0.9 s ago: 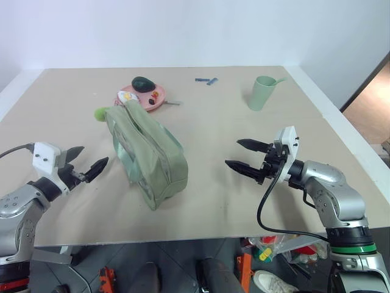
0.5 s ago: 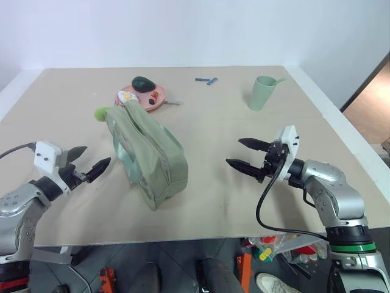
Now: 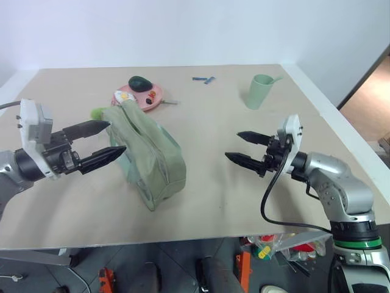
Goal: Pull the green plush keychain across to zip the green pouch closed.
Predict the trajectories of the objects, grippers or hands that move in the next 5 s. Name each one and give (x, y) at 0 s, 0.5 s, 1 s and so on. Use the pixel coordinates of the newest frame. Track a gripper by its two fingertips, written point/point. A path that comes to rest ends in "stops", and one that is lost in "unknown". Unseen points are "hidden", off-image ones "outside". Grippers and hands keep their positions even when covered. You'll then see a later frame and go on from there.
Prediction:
green zippered pouch: (146, 153) (146, 153) (146, 153) (180, 146) (189, 140) (186, 140) (186, 139) (187, 139) (189, 139) (190, 139) (192, 140)
green plush keychain: (101, 114) (100, 114) (99, 113) (121, 132) (129, 137) (129, 136) (130, 135) (130, 136) (131, 137) (136, 131) (171, 110)
left gripper: (111, 123)/(127, 147) (120, 130)/(135, 157) (129, 136)/(143, 165) (140, 140)/(153, 168) (158, 146)/(172, 175) (166, 147)/(179, 176) (164, 144)/(177, 170) (152, 141)/(161, 158) (140, 138)/(145, 146) (136, 130)/(139, 132) (174, 114)/(177, 117)
right gripper: (237, 134)/(224, 153) (204, 142)/(193, 157) (179, 151)/(172, 160) (228, 126)/(225, 132) (229, 92)/(222, 115) (243, 114)/(231, 135) (234, 127)/(225, 139) (235, 128)/(228, 138) (236, 129)/(231, 136) (237, 130)/(233, 136) (239, 132)/(234, 137)

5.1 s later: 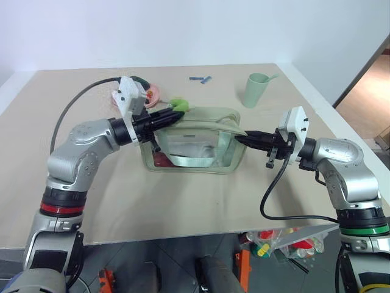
green zippered pouch: (193, 140) (193, 140) (193, 140) (197, 141) (200, 141) (200, 141) (202, 140) (204, 136) stops
green plush keychain: (178, 106) (173, 109) (172, 108) (174, 108) (178, 108) (175, 108) (177, 96) (222, 101) (266, 136) (260, 145) (251, 154)
left gripper: (181, 110)/(185, 114) (147, 114)/(158, 134) (153, 129)/(157, 133) (155, 130)/(158, 132) (158, 131)/(161, 133) (158, 131)/(161, 133) (160, 128)/(163, 131) (162, 125)/(165, 127) (162, 124)/(166, 126) (157, 122)/(169, 132) (147, 117)/(168, 132)
right gripper: (239, 132)/(235, 137) (239, 132)/(235, 137) (239, 131)/(235, 137) (226, 120)/(217, 140) (186, 89)/(176, 120) (172, 109)/(169, 120) (177, 96)/(172, 102) (222, 99)/(218, 104) (266, 132)/(264, 136) (274, 124)/(261, 134) (289, 114)/(264, 131)

